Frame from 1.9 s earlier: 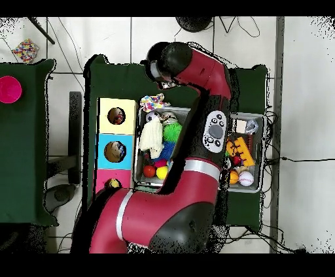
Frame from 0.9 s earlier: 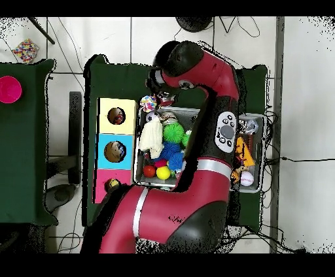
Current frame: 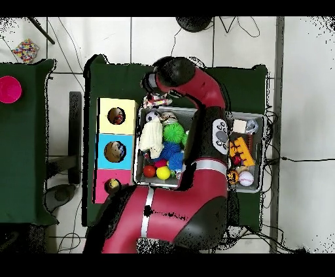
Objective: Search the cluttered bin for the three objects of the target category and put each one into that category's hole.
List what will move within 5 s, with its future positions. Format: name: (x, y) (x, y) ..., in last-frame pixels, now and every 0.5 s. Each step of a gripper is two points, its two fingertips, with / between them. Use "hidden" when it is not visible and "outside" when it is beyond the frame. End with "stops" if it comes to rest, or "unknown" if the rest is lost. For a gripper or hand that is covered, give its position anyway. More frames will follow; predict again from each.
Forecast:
polka-dot cloth: (157, 100) (159, 98) (159, 97) (158, 97) (157, 96) (156, 96) (156, 95) (156, 95) (154, 95) (150, 96) (147, 99)
gripper: (147, 88)/(149, 98) (153, 81)/(154, 91) (152, 92)/(154, 101) (155, 93)/(157, 102) (169, 95)/(172, 104) (174, 93)/(178, 102) (168, 89)/(170, 99) (166, 91)/(168, 100) (162, 88)/(163, 97) (157, 88)/(158, 97) (149, 95)/(151, 104)

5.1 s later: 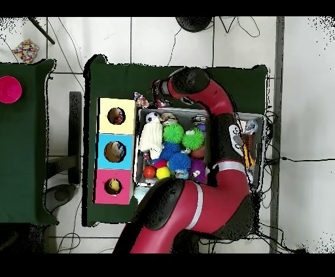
polka-dot cloth: (146, 100) (147, 97) (147, 96) (147, 96) (147, 96) (147, 96) (147, 96) (146, 96) (143, 95) stops
gripper: (148, 95)/(151, 104) (153, 93)/(157, 103) (152, 86)/(156, 97) (153, 65)/(157, 76) (159, 64)/(162, 74) (161, 85)/(165, 95) (159, 89)/(162, 99) (153, 92)/(156, 101) (149, 97)/(151, 106) (150, 98)/(151, 98) (151, 98)/(151, 98)

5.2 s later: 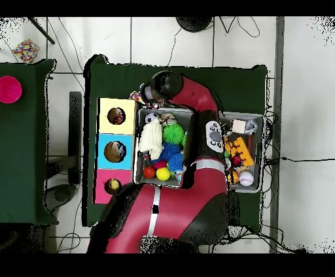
polka-dot cloth: (142, 94) (150, 90) (156, 82) (155, 75) (138, 77) (121, 85) (122, 91) (130, 98) (136, 109) (129, 113) (119, 110)
gripper: (151, 100)/(151, 100) (156, 102)/(156, 102) (166, 87)/(166, 87) (163, 74)/(163, 74) (141, 75)/(141, 75) (125, 86)/(125, 86) (129, 94)/(129, 94) (138, 101)/(138, 101) (140, 117)/(140, 117) (133, 121)/(133, 121) (118, 118)/(118, 118)

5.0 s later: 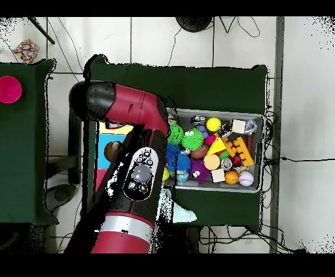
gripper: (119, 118)/(119, 118) (108, 117)/(108, 117) (110, 117)/(110, 117) (114, 122)/(114, 122) (113, 129)/(113, 129) (103, 131)/(103, 131) (119, 118)/(119, 118) (153, 82)/(153, 82) (146, 69)/(146, 69) (140, 61)/(140, 61) (141, 67)/(141, 67)

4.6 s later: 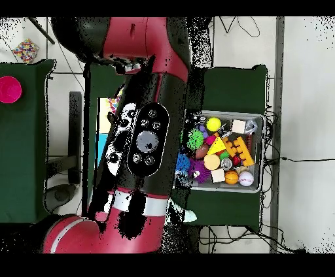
gripper: (140, 62)/(140, 62) (141, 68)/(141, 68) (137, 74)/(137, 74) (123, 88)/(123, 88) (126, 93)/(126, 93) (127, 94)/(127, 94) (126, 98)/(126, 98) (129, 104)/(129, 104) (135, 114)/(135, 114) (135, 122)/(135, 122) (131, 121)/(131, 121)

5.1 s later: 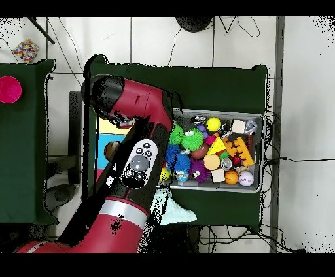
gripper: (130, 121)/(130, 121) (127, 121)/(127, 121) (125, 121)/(125, 121) (119, 121)/(119, 121) (116, 120)/(116, 120) (118, 120)/(118, 120) (119, 119)/(119, 119) (117, 116)/(117, 116) (115, 113)/(115, 113) (114, 115)/(114, 115) (124, 108)/(124, 108)

